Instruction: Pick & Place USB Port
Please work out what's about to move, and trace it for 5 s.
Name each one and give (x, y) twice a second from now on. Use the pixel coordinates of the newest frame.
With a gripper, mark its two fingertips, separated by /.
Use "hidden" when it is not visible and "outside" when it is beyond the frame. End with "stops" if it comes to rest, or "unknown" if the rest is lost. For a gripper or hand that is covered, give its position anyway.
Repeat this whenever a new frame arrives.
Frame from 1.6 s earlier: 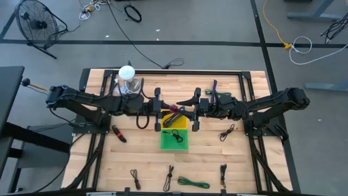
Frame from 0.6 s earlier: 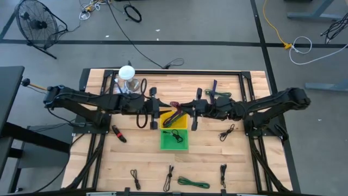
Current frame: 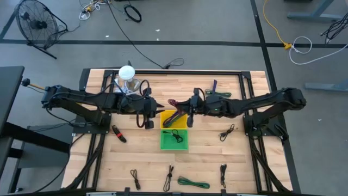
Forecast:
maroon cable bundle: (175, 104) (174, 108) (172, 112) (172, 116) (171, 120) (172, 122) (172, 124) stops
robot's right gripper: (175, 105)/(175, 104) (173, 108)/(173, 108) (173, 114)/(173, 114) (174, 115)/(174, 115) (174, 116)/(175, 114) (174, 115)/(175, 112) (182, 103)/(184, 101) (201, 92)/(203, 90) (209, 91)/(214, 89) (210, 92)/(216, 90) (215, 95)/(216, 94)

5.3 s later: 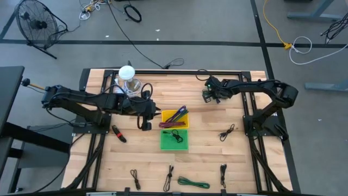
purple cable bundle: (213, 92) (206, 89) (188, 100) (178, 112) (175, 113) (172, 114) stops
robot's right gripper: (213, 94)/(213, 94) (205, 91)/(205, 91) (191, 104)/(191, 103) (183, 116)/(183, 115) (180, 115)/(180, 115) (176, 118)/(176, 118) (175, 120)/(175, 120) (175, 117)/(175, 117) (175, 116)/(175, 115) (175, 117)/(175, 117) (175, 118)/(175, 118)

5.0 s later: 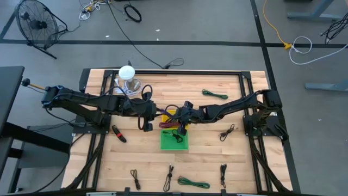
robot's right gripper: (175, 118)/(175, 118) (174, 120)/(175, 118) (175, 115)/(176, 111) (192, 95)/(194, 92) (206, 79)/(208, 76) (214, 73)/(216, 71) (213, 82)/(215, 81) (217, 97)/(219, 96) (218, 98)/(220, 97) (216, 100)/(216, 100) (216, 96)/(218, 95)

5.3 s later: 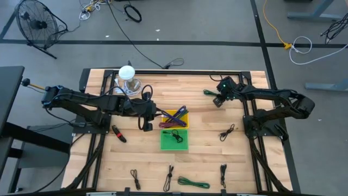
green cable bundle: (216, 95) (216, 93) (216, 92) (210, 94) (203, 98) (193, 105) (184, 112) (178, 115) (173, 118) stops
robot's right gripper: (217, 97)/(221, 93) (217, 98)/(221, 93) (217, 96)/(218, 96) (214, 96)/(215, 96) (204, 104)/(204, 104) (195, 114)/(195, 113) (188, 117)/(188, 117) (182, 120)/(182, 120) (177, 121)/(177, 120) stops

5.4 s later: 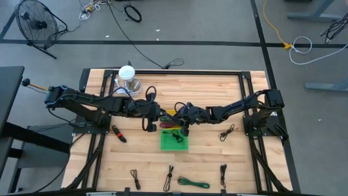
robot's left gripper: (166, 111)/(166, 115) (161, 125)/(161, 128) (138, 136)/(137, 139) (123, 138)/(121, 141) (121, 136)/(119, 139) (122, 136)/(121, 139) (126, 137)/(125, 140) (126, 137)/(125, 140) (126, 136)/(125, 139) (131, 137)/(130, 140) (133, 135)/(132, 137)
robot's right gripper: (174, 122)/(175, 118) (179, 124)/(180, 119) (182, 129)/(182, 124) (182, 127)/(182, 122) stops

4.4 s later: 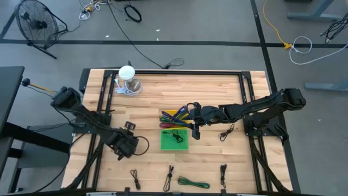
black cable bundle with red strap: hidden hidden hidden hidden hidden (167, 140) (176, 139) (176, 139) (176, 137) (176, 139) (177, 142)
robot's left gripper: (131, 137)/(130, 140) (132, 136)/(132, 137) (133, 135)/(132, 139) (137, 136)/(136, 137) (154, 134)/(154, 136) (173, 139)/(173, 140) (181, 139)/(181, 140) (181, 138)/(181, 141) (178, 131)/(179, 134) (178, 133)/(179, 137) (176, 134)/(176, 141)

